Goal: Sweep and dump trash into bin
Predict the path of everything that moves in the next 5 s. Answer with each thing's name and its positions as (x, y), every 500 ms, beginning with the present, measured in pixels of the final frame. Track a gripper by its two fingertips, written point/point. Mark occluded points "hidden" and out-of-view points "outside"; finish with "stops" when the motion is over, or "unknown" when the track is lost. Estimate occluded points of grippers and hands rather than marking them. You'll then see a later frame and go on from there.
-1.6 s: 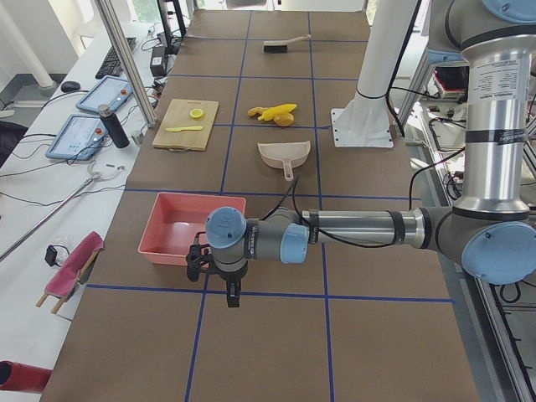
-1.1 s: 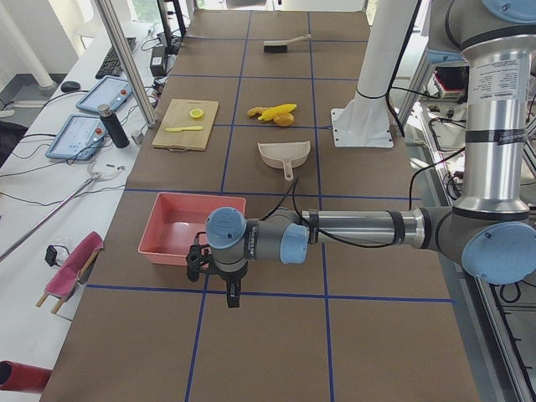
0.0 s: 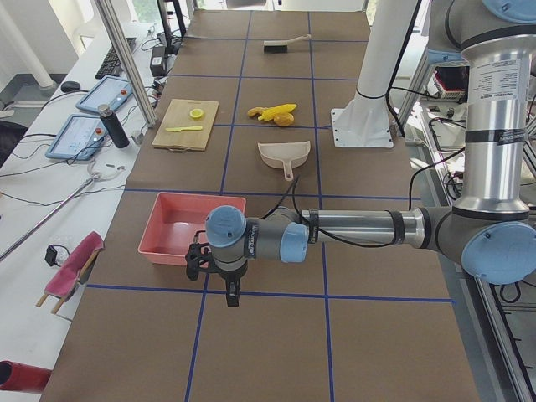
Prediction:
hand brush with black bristles: (281, 44) (281, 44) (281, 44) (281, 44) (281, 44) (281, 44) (278, 42) (272, 39) (266, 36) (262, 33) (257, 31)
robot's left gripper: (235, 299)/(236, 269) (234, 300)/(235, 269) (231, 289)/(233, 258) (217, 253)/(221, 225) (205, 205)/(218, 185) (214, 180)/(235, 166) (235, 166)/(256, 156) (249, 156)/(271, 150) (270, 151)/(292, 149) (277, 164)/(299, 163) (274, 169)/(295, 167)
robot's right gripper: (282, 8)/(282, 1) (287, 13)/(287, 7) (292, 23)/(292, 16) (297, 33)/(298, 27) (303, 43)/(303, 36) (304, 48)/(304, 41) (303, 48)/(303, 46) (300, 48)/(300, 46) (289, 43)/(289, 41) (284, 42)/(284, 40) (282, 38)/(282, 37)

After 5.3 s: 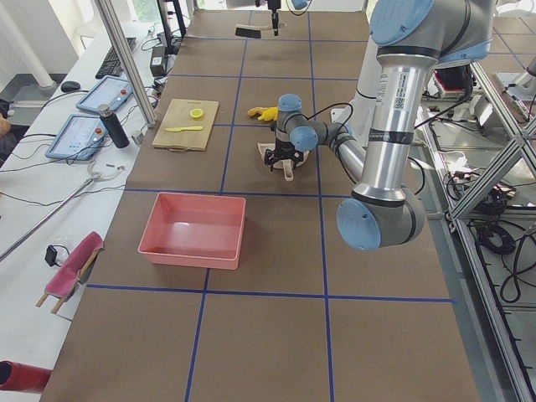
beige dustpan: (285, 156) (285, 156) (284, 154) (283, 153) (282, 150) (278, 143) (276, 138) (279, 136) stops
hand brush with black bristles: (255, 30) (253, 34) (261, 49) (269, 65) (276, 78) (276, 81) (277, 84) (280, 90) (282, 95) (283, 100) (282, 103)
robot's left gripper: (272, 170)/(293, 169) (272, 173)/(293, 171) (277, 173)/(294, 171) (289, 172)/(289, 172) (288, 162)/(289, 162) (282, 154)/(282, 154) (283, 151)/(283, 151) stops
robot's right gripper: (278, 38)/(278, 37) (278, 40)/(279, 40) (285, 58)/(285, 57) (297, 79)/(296, 78) (304, 81)/(302, 81) (304, 85)/(303, 85) (303, 87)/(303, 88) (308, 93)/(307, 92) (310, 98)/(309, 98) (313, 107)/(312, 107) (316, 113)/(314, 113)

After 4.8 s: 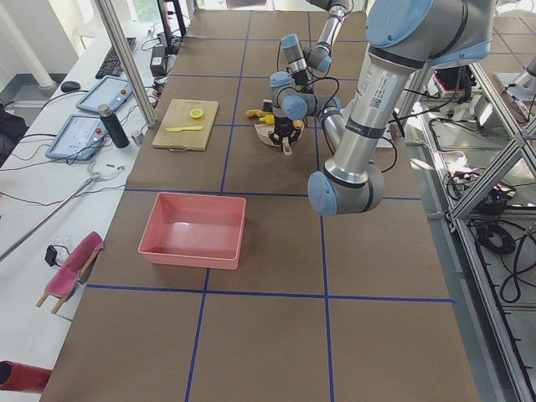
hand brush with black bristles: (284, 103) (280, 103) (277, 101) (270, 93) (268, 97) (265, 101) (270, 106) (277, 111) (281, 114) (280, 111) (279, 108)
tan ginger root: (257, 114) (257, 114) (257, 114) (257, 112) (257, 112) (257, 112) (259, 115) (261, 119) (264, 122) stops
robot's right gripper: (315, 111)/(313, 111) (316, 114)/(314, 114) (307, 105)/(306, 105) (299, 95)/(298, 95) (293, 95)/(292, 95) (292, 103)/(291, 103) (298, 107)/(297, 107) (305, 115)/(304, 115) (316, 124)/(315, 124) (320, 128)/(319, 128) (316, 124)/(315, 124)

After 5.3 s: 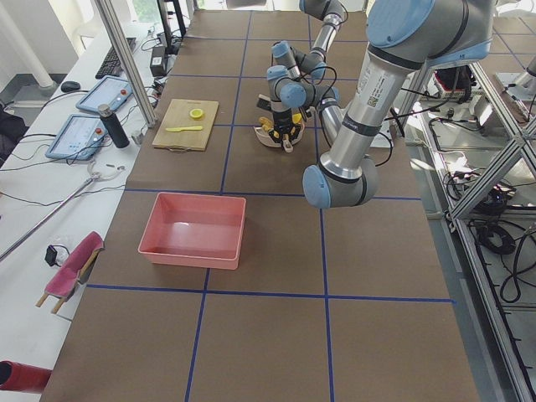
beige dustpan: (280, 136) (280, 136) (280, 137) (280, 137) (280, 137) (279, 137) (277, 137) (276, 136) (270, 129) (262, 119) (254, 110)
hand brush with black bristles: (278, 106) (266, 96) (256, 87) (263, 96) (269, 106) (274, 112) (277, 115) (278, 116) (276, 107) (271, 91) (267, 76)
yellow corn cob: (283, 122) (283, 122) (283, 122) (283, 122) (283, 122) (282, 123) (280, 124) (280, 124) (273, 119) (264, 111) (254, 104)
tan ginger root: (268, 123) (268, 124) (268, 124) (268, 124) (268, 124) (268, 125) (267, 127) (267, 128) (262, 122) (253, 112) (245, 102)
robot's left gripper: (287, 149)/(287, 149) (287, 150)/(287, 150) (287, 151)/(287, 151) (287, 150)/(287, 150) (287, 150)/(287, 150) (286, 150)/(286, 150) (285, 150)/(285, 150) (284, 148)/(284, 148) (281, 143)/(281, 143) (273, 137)/(273, 137) (265, 130)/(265, 130)
robot's right gripper: (311, 117)/(310, 117) (295, 103)/(295, 103) (285, 99)/(284, 99) (288, 106)/(288, 106) (298, 111)/(298, 110) (307, 112)/(307, 112) (312, 117)/(311, 116) (314, 118)/(313, 117) (310, 112)/(310, 111) (306, 100)/(306, 99) (302, 84)/(302, 83)

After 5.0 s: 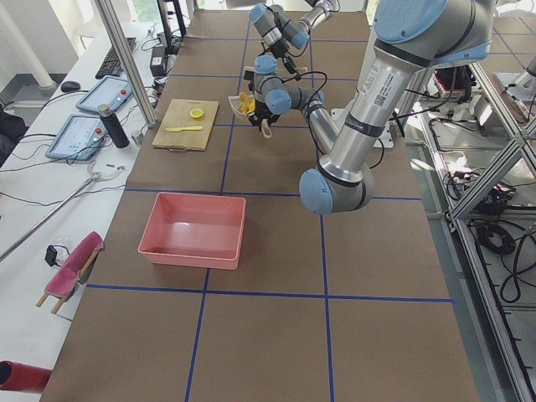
beige dustpan: (254, 109) (246, 106) (222, 116) (196, 127) (179, 142) (197, 168) (215, 195) (224, 212) (223, 218) (222, 224) (213, 234)
hand brush with black bristles: (266, 75) (259, 58) (259, 54) (259, 50) (260, 47) (265, 42) (271, 38) (276, 34) (280, 32) stops
yellow corn cob: (254, 103) (247, 101) (223, 110) (198, 120) (180, 133) (195, 160) (209, 187) (218, 204) (220, 207) (222, 211) (214, 221)
tan ginger root: (245, 101) (238, 98) (211, 110) (183, 123) (164, 139) (181, 170) (199, 201) (208, 219) (207, 221) (207, 224) (198, 231)
orange-brown potato: hidden hidden hidden hidden (196, 132) (210, 156) (223, 179) (231, 194) (233, 199) (234, 204) hidden
robot's left gripper: (264, 130)/(264, 130) (258, 128)/(258, 128) (237, 128)/(237, 128) (216, 132)/(216, 132) (214, 160)/(214, 160) (235, 189)/(236, 189) (260, 201)/(260, 200) (265, 199)/(265, 199) (267, 206)/(267, 206) (263, 225)/(263, 225) (252, 249)/(252, 248)
robot's right gripper: (301, 82)/(302, 82) (292, 68)/(293, 67) (283, 60)/(285, 59) (282, 55)/(283, 55) (284, 56)/(285, 55) (284, 49)/(284, 48) (291, 41)/(291, 39) (303, 38)/(303, 36) (309, 36)/(309, 34) (309, 37)/(309, 35) (305, 39)/(305, 37)

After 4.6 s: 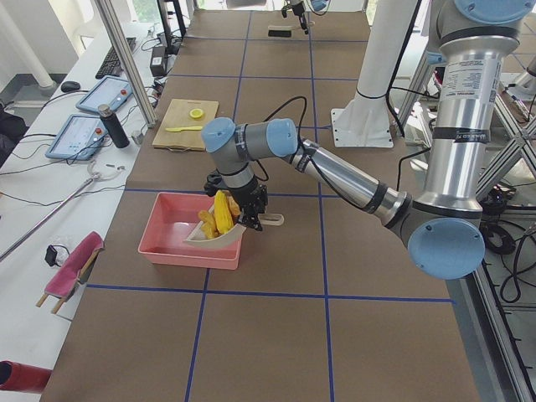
beige dustpan: (222, 225) (210, 237) (198, 249) (199, 244) (202, 234) (204, 231) (204, 236) (186, 204) (192, 165) (235, 145) (253, 146)
hand brush with black bristles: (286, 30) (282, 33) (279, 36) (277, 37) stops
yellow corn cob: (223, 212) (211, 223) (200, 235) (195, 236) (191, 236) stops
tan ginger root: (207, 224) (196, 233) (185, 242) (179, 237) (174, 229) (172, 224) stops
orange-brown potato: (234, 205) hidden hidden hidden hidden (223, 242) stops
robot's left gripper: (261, 231)/(261, 230) (251, 254)/(251, 254) (235, 260)/(235, 260) (218, 237)/(218, 237) (220, 230)/(220, 230) (221, 234)/(222, 234) (227, 243)/(227, 243) (203, 222)/(203, 222) (212, 181)/(212, 181) (243, 164)/(244, 164) (262, 161)/(263, 161)
robot's right gripper: (308, 37)/(308, 35) (305, 39)/(304, 37) (302, 42)/(302, 41) (300, 43)/(300, 42) (299, 44)/(299, 42) (299, 44)/(299, 43) (299, 44)/(299, 43) (299, 44)/(299, 43) (299, 44)/(299, 42) (298, 44)/(298, 40) (292, 41)/(292, 35)

